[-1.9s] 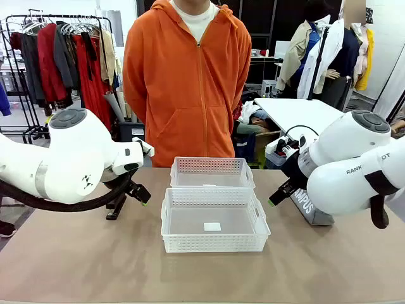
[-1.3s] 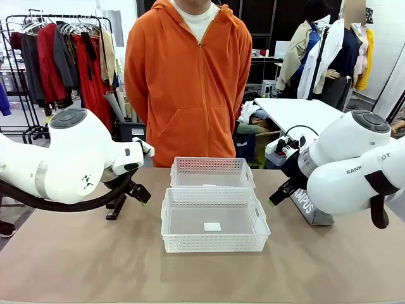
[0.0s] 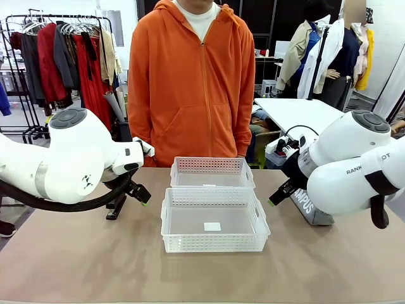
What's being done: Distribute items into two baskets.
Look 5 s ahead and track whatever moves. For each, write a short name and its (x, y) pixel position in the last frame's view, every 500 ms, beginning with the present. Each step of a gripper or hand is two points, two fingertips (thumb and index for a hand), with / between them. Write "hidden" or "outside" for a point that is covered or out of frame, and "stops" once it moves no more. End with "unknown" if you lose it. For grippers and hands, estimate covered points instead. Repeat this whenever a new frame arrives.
robot's left gripper: (145, 203)/(124, 191) (144, 204)/(123, 192) (145, 198)/(123, 189) (159, 176)/(137, 177) (160, 163)/(141, 171) (161, 165)/(141, 173) (168, 136)/(155, 158) (157, 100)/(151, 129) (146, 80)/(145, 113) stops
robot's right gripper: (288, 189)/(271, 203) (287, 193)/(268, 204) (283, 190)/(262, 196) (276, 183)/(257, 181) (269, 179)/(254, 170) (269, 180)/(253, 173) (254, 170)/(242, 152) (254, 130)/(251, 100) (266, 109)/(268, 74) (269, 109)/(272, 74) (269, 109)/(271, 75)

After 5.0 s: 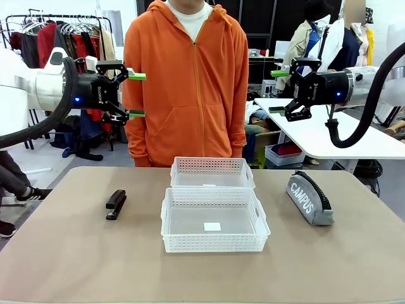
hand on the right: outside outside (255, 142)/(268, 149) (273, 148)/(296, 163) (269, 152)/(294, 167) (265, 151)/(290, 167) (262, 150)/(287, 164) (261, 149)/(285, 164) stops
robot's right gripper: (269, 109)/(271, 75) (269, 109)/(271, 75) (269, 109)/(271, 75) (269, 109)/(271, 75) (269, 109)/(271, 75) (269, 109)/(271, 75) (281, 114)/(273, 86) (314, 128)/(291, 118) (328, 136)/(304, 134) (329, 136)/(304, 135) (331, 163)/(307, 165)

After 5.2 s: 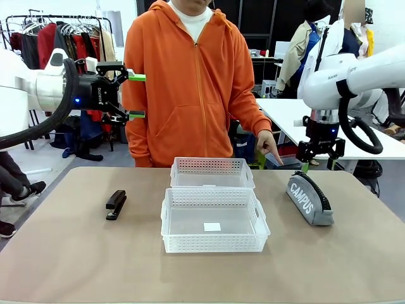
gray CAMPUS pencil case: (310, 199) (310, 199) (310, 199) (310, 199) (310, 199) (310, 199) (311, 189) (312, 178) (313, 157) (314, 133) (315, 109)
hand on the right: (258, 149)/(282, 165) (258, 149)/(282, 165) (256, 149)/(281, 163) (256, 148)/(281, 163) (256, 148)/(281, 163) (256, 148)/(281, 163) (256, 148)/(281, 163) (256, 149)/(281, 163) (256, 149)/(278, 160) (256, 150)/(275, 156) (256, 151)/(272, 153)
robot's right gripper: (329, 169)/(305, 172) (323, 175)/(299, 176) (322, 185)/(298, 185) (322, 186)/(297, 186) (319, 192)/(297, 192) (311, 193)/(301, 193) (307, 192)/(306, 192) (310, 177)/(308, 177) (310, 142)/(308, 142) (310, 117)/(308, 117) (313, 102)/(311, 102)

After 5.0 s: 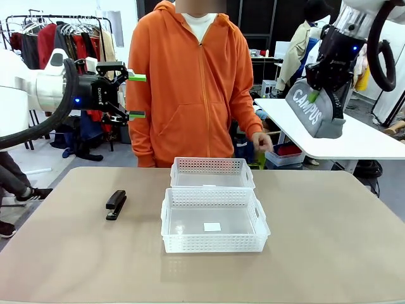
gray CAMPUS pencil case: (315, 109) (315, 108) (315, 109) (315, 109) (315, 109) (315, 109) (310, 109) (296, 109) (278, 107) (260, 105) (236, 126)
hand on the left: outside outside outside outside outside outside outside outside outside (159, 167)/(154, 174) (182, 128)/(178, 103)
hand on the right: (256, 151)/(272, 153) (242, 163)/(249, 167) (241, 157)/(249, 164) (237, 126)/(245, 139) (230, 135)/(238, 153) (229, 135)/(235, 155) (227, 135)/(233, 153) (227, 134)/(233, 153) (228, 135)/(234, 153) (230, 135)/(235, 153) (240, 152)/(245, 161)
robot's right gripper: (313, 102)/(311, 102) (313, 102)/(311, 101) (313, 102)/(311, 102) (313, 102)/(311, 102) (313, 102)/(311, 102) (313, 102)/(311, 102) (309, 103)/(307, 103) (291, 101)/(289, 101) (272, 102)/(272, 103) (254, 101)/(254, 102) (230, 122)/(230, 123)

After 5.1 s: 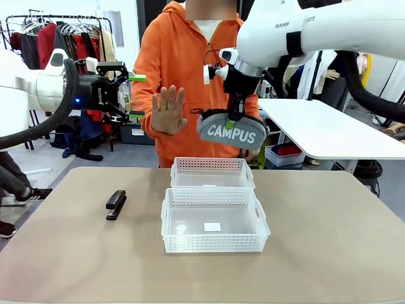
gray CAMPUS pencil case: (232, 130) (231, 134) (230, 135) (230, 135) (230, 135) (230, 135) (230, 135) (230, 135) (228, 140) (219, 160) (219, 170)
hand on the left: (186, 120)/(182, 89) (188, 119)/(184, 89) (186, 121)/(182, 91) (184, 123)/(182, 98) (181, 129)/(187, 122) (179, 135)/(191, 145) (180, 142)/(192, 154) (181, 148)/(192, 162) stops
hand on the right: (242, 156)/(247, 163) (237, 160)/(240, 167) outside outside outside (232, 163)/(236, 170) outside outside outside outside outside
robot's right gripper: (228, 126)/(228, 127) (227, 131)/(227, 132) (227, 131)/(227, 132) (227, 131)/(227, 132) (227, 131)/(227, 132) (227, 131)/(227, 132) (227, 131)/(227, 132) (227, 131)/(227, 132) (224, 137)/(224, 138) (215, 157)/(215, 158) (216, 169)/(216, 170)

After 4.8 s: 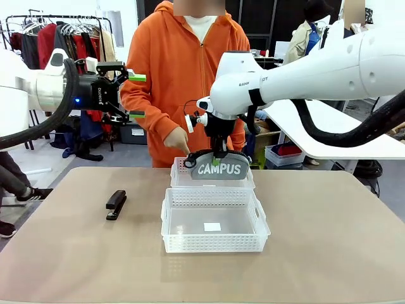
gray CAMPUS pencil case: (219, 166) (220, 177) (218, 182) stops
robot's right gripper: (215, 163)/(215, 165) (216, 175)/(216, 176) (214, 181)/(215, 182) (213, 181)/(213, 184) (214, 171)/(215, 181) (217, 164)/(216, 177) (218, 162)/(216, 174) (216, 160)/(215, 171) (219, 161)/(216, 171) (236, 143)/(226, 140) (248, 114)/(239, 100)

